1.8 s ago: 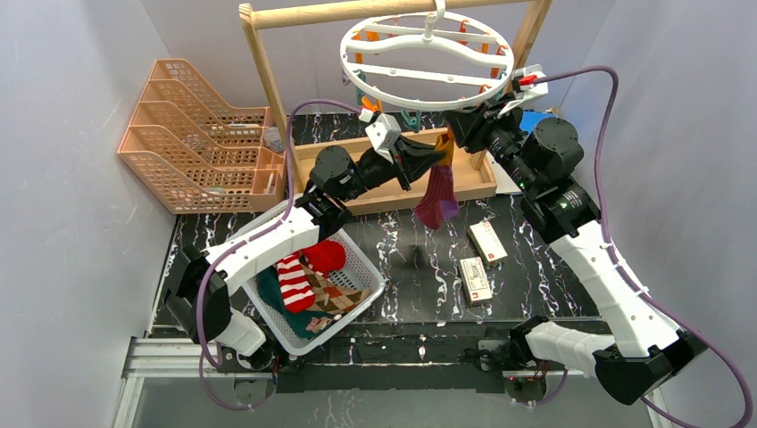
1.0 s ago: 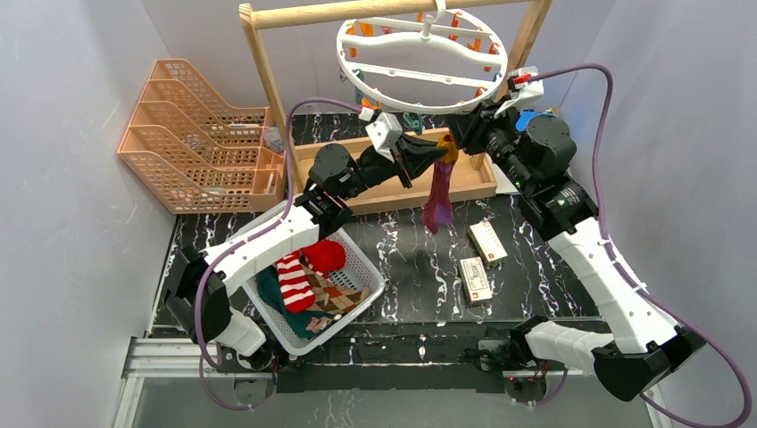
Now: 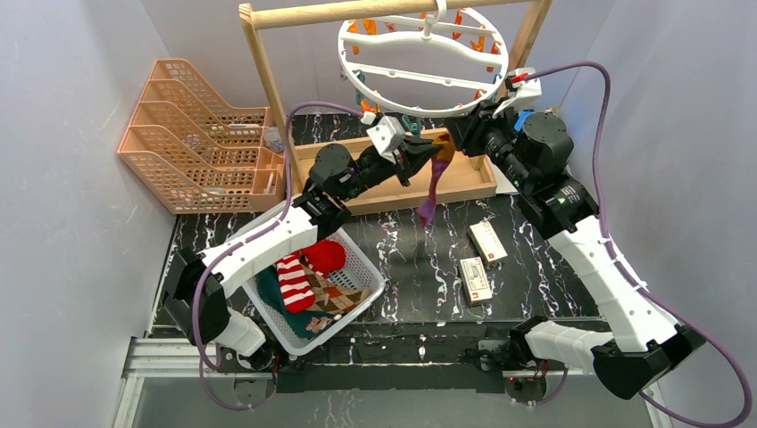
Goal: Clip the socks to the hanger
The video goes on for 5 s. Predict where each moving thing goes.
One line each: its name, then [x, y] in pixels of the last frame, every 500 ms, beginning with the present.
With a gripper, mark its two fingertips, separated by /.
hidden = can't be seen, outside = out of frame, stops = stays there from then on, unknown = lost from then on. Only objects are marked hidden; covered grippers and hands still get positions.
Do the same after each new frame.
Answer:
purple sock with orange cuff: [435, 179] [431, 179] [436, 182] [435, 182] [428, 180] [429, 179] [428, 173] [428, 167] stops
robot's left gripper: [440, 143]/[441, 145] [437, 140]/[438, 142] [442, 142]/[443, 144] [438, 142]/[439, 144] [436, 138]/[438, 139] [436, 138]/[438, 139] [436, 138]/[438, 140] [427, 129]/[446, 152] [365, 164]/[393, 197] [264, 205]/[305, 212] [231, 221]/[274, 216]
robot's right gripper: [448, 118]/[456, 117] [448, 116]/[456, 115] [441, 116]/[449, 116] [440, 119]/[448, 119] [438, 119]/[446, 119] [436, 119]/[446, 119] [431, 117]/[459, 119] [449, 130]/[479, 129] [462, 183]/[489, 170] [414, 216]/[434, 204] [326, 278]/[344, 261]

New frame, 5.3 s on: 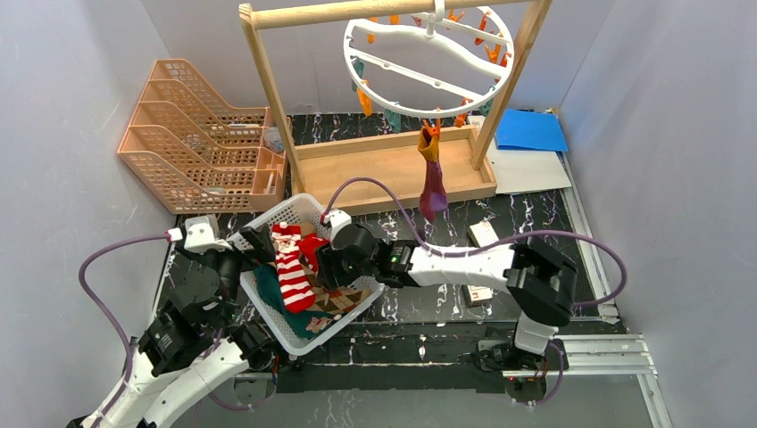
brown argyle sock: [330, 294] [330, 294] [330, 294] [330, 294] [324, 285] [312, 266] [300, 247] [326, 287] stops
robot's left gripper: [224, 229]/[265, 221] [220, 236]/[260, 227] [221, 237]/[261, 227] [221, 239]/[261, 230] [220, 241]/[260, 230] [220, 241]/[260, 231] [218, 239]/[259, 229] [215, 236]/[257, 226] [190, 234]/[232, 220] stops
robot's right gripper: [317, 279]/[332, 270] [303, 280]/[317, 274] [312, 279]/[324, 274] [297, 250]/[321, 238] [311, 276]/[331, 266] [316, 282]/[316, 282] [298, 229]/[298, 229] [305, 259]/[320, 248] [260, 265]/[274, 252] [295, 276]/[321, 255] [315, 296]/[337, 280]

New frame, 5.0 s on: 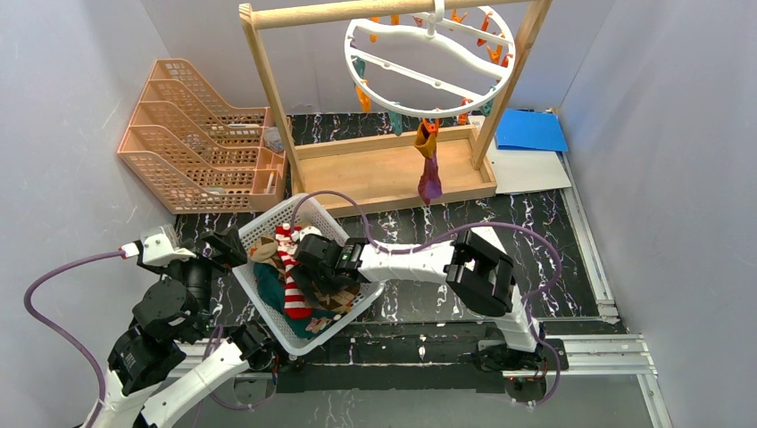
purple sock with orange cuff: hidden [322, 296] [322, 296] [322, 296] [322, 296] [322, 296] [322, 296] [322, 296] [322, 295] [323, 282] [326, 272]
brown argyle sock: [326, 290] [316, 276] [297, 272] [286, 270] [284, 270] [283, 270] [282, 270] [282, 270] [282, 270] [280, 278] [279, 285]
red sock: hidden [303, 257] [283, 255] hidden hidden hidden hidden hidden hidden hidden hidden
robot's left gripper: [192, 237]/[234, 223] [192, 237]/[234, 223] [193, 237]/[234, 223] [193, 237]/[234, 223] [203, 237]/[244, 224] [211, 234]/[252, 221] [212, 233]/[253, 221] [213, 234]/[254, 222] [212, 236]/[252, 223] [214, 235]/[255, 222] [226, 235]/[265, 223]
robot's right gripper: [313, 297]/[337, 279] [320, 276]/[320, 276] [286, 261]/[286, 261] [270, 275]/[291, 258] [307, 262]/[326, 247] [324, 290]/[335, 279] [314, 285]/[332, 269] [318, 282]/[325, 276] [321, 271]/[321, 271] [304, 240]/[304, 240] [317, 260]/[317, 260]

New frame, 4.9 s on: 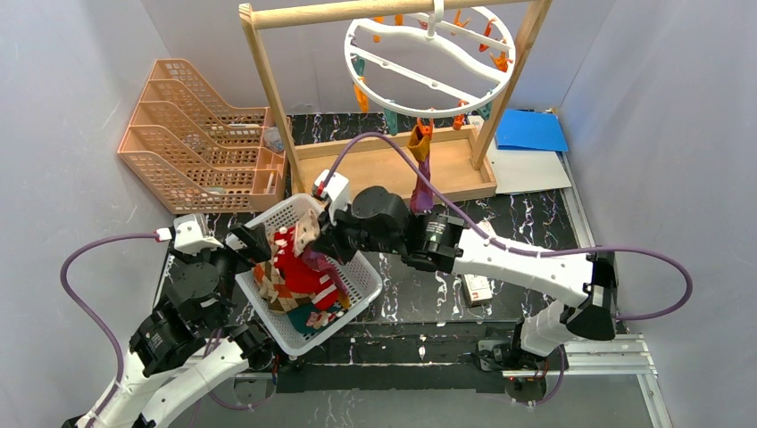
purple sock with orange cuff: [325, 271] [329, 280] [321, 284] [316, 285] [316, 284] [316, 284] [317, 283] [330, 274] [343, 265] [349, 264] [342, 235]
robot's left gripper: [222, 234]/[262, 222] [227, 236]/[266, 223] [224, 236]/[263, 224] [223, 236]/[263, 224] [225, 238]/[264, 226] [227, 238]/[266, 226] [227, 239]/[266, 227] [222, 232]/[262, 221] [280, 196]/[319, 218] [318, 200]/[348, 236] [314, 206]/[342, 245]
robot's right gripper: [312, 244]/[312, 244] [301, 271]/[301, 271] [299, 272]/[312, 253] [308, 285]/[321, 266] [325, 270]/[344, 259] [322, 269]/[340, 263] [330, 263]/[330, 263] [322, 236]/[322, 236] [338, 225]/[338, 225] [345, 236]/[345, 236] [346, 225]/[346, 225]

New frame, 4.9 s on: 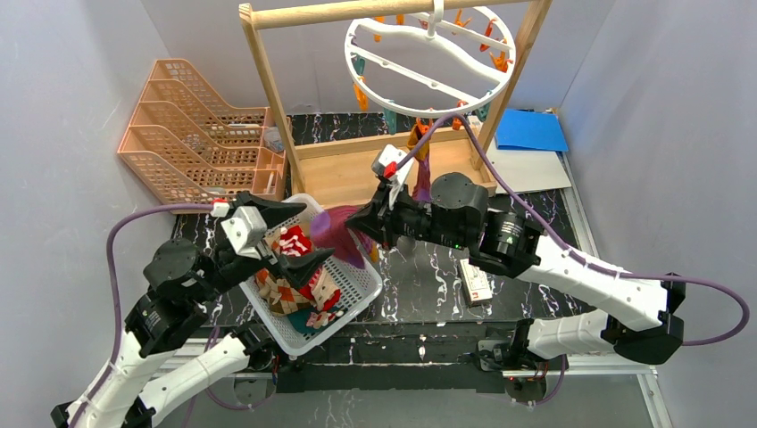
purple sock with orange cuff: [343, 234] [339, 239] [337, 239] [331, 229] [319, 206] [310, 194] [310, 196] [328, 216] [390, 221] [398, 234] [377, 228]
robot's left gripper: [309, 205]/[336, 247] [318, 204]/[345, 239] [323, 210]/[339, 230] [333, 221]/[335, 223] [300, 188]/[302, 190] [289, 175]/[291, 177] [285, 177]/[287, 179] [276, 182]/[306, 202] [330, 184]/[359, 225] [351, 179]/[374, 221] [361, 183]/[377, 218]
robot's right gripper: [345, 219]/[345, 219] [337, 223]/[337, 223] [336, 224]/[336, 224] [329, 231]/[341, 211] [350, 239]/[362, 215] [328, 237]/[336, 218] [326, 230]/[330, 218] [356, 208]/[356, 208] [380, 208]/[380, 208] [386, 216]/[386, 216] [378, 219]/[378, 219]

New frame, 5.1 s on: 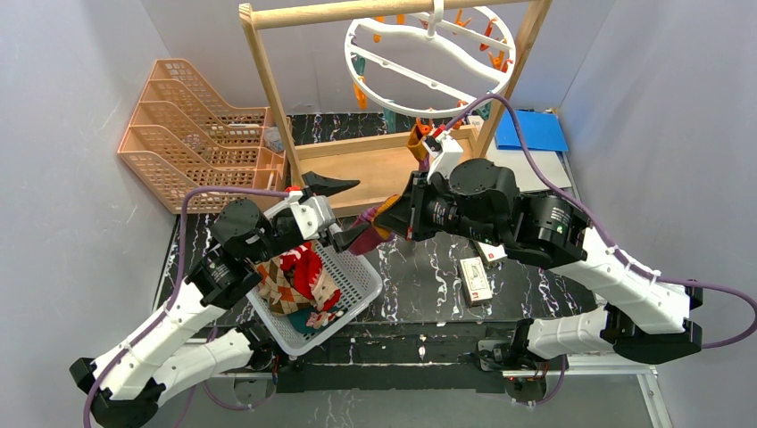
purple sock with orange cuff: [373, 227] [378, 240] [369, 232] [371, 233] [373, 231] [373, 231] [369, 236] [366, 246] [371, 251] [374, 259] [372, 265]
robot's left gripper: [361, 183]/[377, 218] [370, 202]/[371, 205] [353, 203]/[355, 205] [368, 201]/[368, 202] [360, 202]/[360, 203] [362, 209]/[362, 210] [361, 209]/[361, 210] [356, 228]/[357, 229] [366, 238]/[366, 240] [364, 244]/[364, 247] [364, 248]/[364, 251]
robot's right gripper: [378, 219]/[378, 219] [370, 218]/[381, 216] [404, 222]/[417, 212] [380, 225]/[395, 204] [368, 203]/[385, 180] [371, 186]/[371, 186] [366, 208]/[381, 184] [372, 233]/[386, 196] [367, 244]/[372, 216] [379, 237]/[389, 201] [371, 234]/[377, 209]

